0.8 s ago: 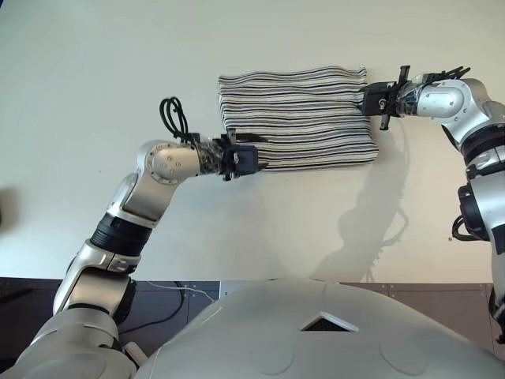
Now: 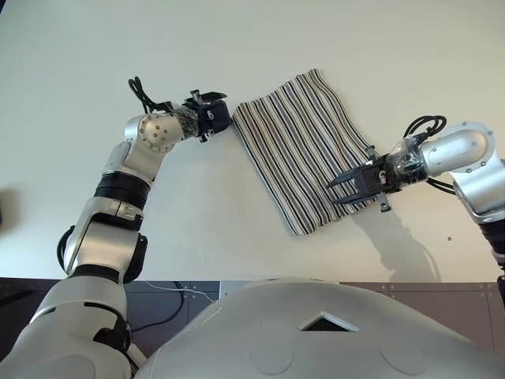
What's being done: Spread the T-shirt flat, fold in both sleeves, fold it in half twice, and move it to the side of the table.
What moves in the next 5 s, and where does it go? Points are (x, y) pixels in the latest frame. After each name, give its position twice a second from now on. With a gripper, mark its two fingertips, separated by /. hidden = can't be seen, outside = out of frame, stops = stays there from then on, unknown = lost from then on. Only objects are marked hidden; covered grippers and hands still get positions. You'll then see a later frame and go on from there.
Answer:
striped T-shirt: (311, 154) (311, 154) (297, 153) (297, 153) (297, 153) (297, 153) (297, 153) (297, 153) (297, 153) (297, 155) (298, 162)
left gripper: (227, 96)/(234, 119) (279, 131)/(282, 155) (259, 125)/(260, 146) (241, 169)/(240, 193) (243, 194)/(239, 216) (258, 205)/(251, 223) (262, 207)/(254, 219) (260, 209)/(254, 218) (260, 211)/(254, 219) (261, 213)/(255, 221) (259, 216)/(253, 224)
right gripper: (327, 186)/(331, 202) (361, 156)/(364, 170) (331, 182)/(334, 196) (373, 157)/(371, 172) (385, 146)/(381, 162) (376, 145)/(373, 160) (370, 146)/(368, 162) (360, 167)/(361, 180) (341, 184)/(347, 193) (334, 197)/(342, 203) (341, 206)/(348, 210)

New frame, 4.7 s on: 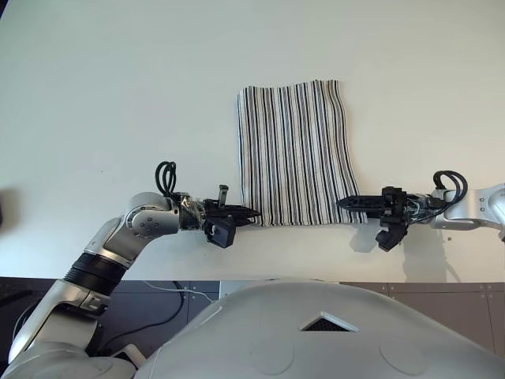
striped T-shirt: (297, 156) (298, 166) (298, 176) (298, 159) (296, 154) (296, 153) (296, 152) (296, 152) (390, 145) (483, 137) (501, 135)
left gripper: (262, 214)/(256, 222) (257, 218)/(252, 226) (251, 221)/(248, 230) (242, 147)/(247, 154) (241, 126)/(248, 134) (231, 100)/(242, 108) (259, 99)/(266, 123) (260, 181)/(262, 199) (257, 147)/(263, 166) (254, 113)/(264, 133) (213, 59)/(235, 66)
right gripper: (336, 203)/(343, 208) (344, 208)/(350, 212) (352, 214)/(358, 217) (345, 133)/(341, 136) (334, 115)/(327, 119) (331, 87)/(324, 98) (297, 125)/(295, 138) (283, 143)/(285, 155) outside outside (406, 35)/(391, 36)

